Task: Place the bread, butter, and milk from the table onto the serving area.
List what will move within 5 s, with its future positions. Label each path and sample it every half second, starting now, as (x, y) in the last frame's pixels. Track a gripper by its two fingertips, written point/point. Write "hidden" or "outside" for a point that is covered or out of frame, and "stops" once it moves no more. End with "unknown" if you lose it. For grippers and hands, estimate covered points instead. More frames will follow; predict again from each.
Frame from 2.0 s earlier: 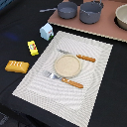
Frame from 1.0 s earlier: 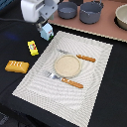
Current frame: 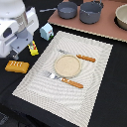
toy bread loaf: (17, 67) (17, 67) (17, 67) (17, 67) (17, 67) (20, 64) (26, 55) (36, 49) (47, 50) (59, 55) (64, 59)
gripper: (17, 55)/(29, 44) (11, 66)/(21, 52) (12, 70)/(21, 57) (12, 71)/(21, 59) (13, 69)/(19, 61) (11, 68)/(17, 60) (16, 59)/(22, 51) (31, 50)/(36, 41) (43, 51)/(47, 43) (54, 57)/(59, 49) (64, 61)/(70, 53)

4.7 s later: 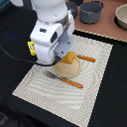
toy bread loaf: (63, 57) (65, 60) (67, 63) (68, 65) stops
gripper: (58, 58)/(64, 50) (66, 63)/(71, 55) (64, 66)/(70, 58) (64, 61)/(72, 49) (51, 50)/(61, 38) (39, 47)/(49, 36) (31, 46)/(41, 36) (25, 47)/(39, 39) (24, 48)/(39, 43) (25, 51)/(39, 46) (27, 51)/(39, 47)

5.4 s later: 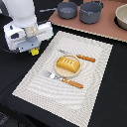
yellow butter pack: (34, 48) (33, 47) (33, 45) (32, 47) (32, 52) (35, 67) (41, 79) (48, 88) (50, 91) stops
gripper: (31, 50)/(37, 48) (31, 46)/(38, 44) (30, 46)/(38, 43) (29, 47)/(38, 45) (28, 54)/(37, 51) (30, 69)/(39, 66) (38, 83)/(47, 81) (45, 89)/(53, 88) (44, 91)/(58, 88) (41, 83)/(62, 78) (37, 68)/(57, 64)

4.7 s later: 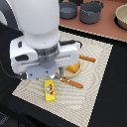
gripper: (39, 76)/(60, 72) (35, 64)/(56, 60) (35, 55)/(54, 51) (39, 48)/(56, 44) (44, 43)/(59, 38) (47, 37)/(60, 31) (46, 32)/(58, 25) (48, 29)/(58, 21) (48, 29)/(58, 21) (47, 30)/(56, 22) (45, 31)/(54, 23)

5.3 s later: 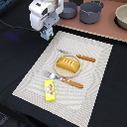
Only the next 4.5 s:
light blue milk carton: (47, 32) (48, 31) (50, 29) (57, 24) (66, 24) (75, 32) (75, 40) (75, 41) (79, 42) (79, 42)
gripper: (45, 31)/(54, 23) (45, 32)/(53, 25) (48, 30)/(53, 25) (53, 21)/(59, 16) (64, 24)/(70, 18) (72, 32)/(78, 26) (72, 40)/(79, 34) (72, 41)/(78, 35) (76, 39)/(82, 33) (78, 34)/(88, 24)

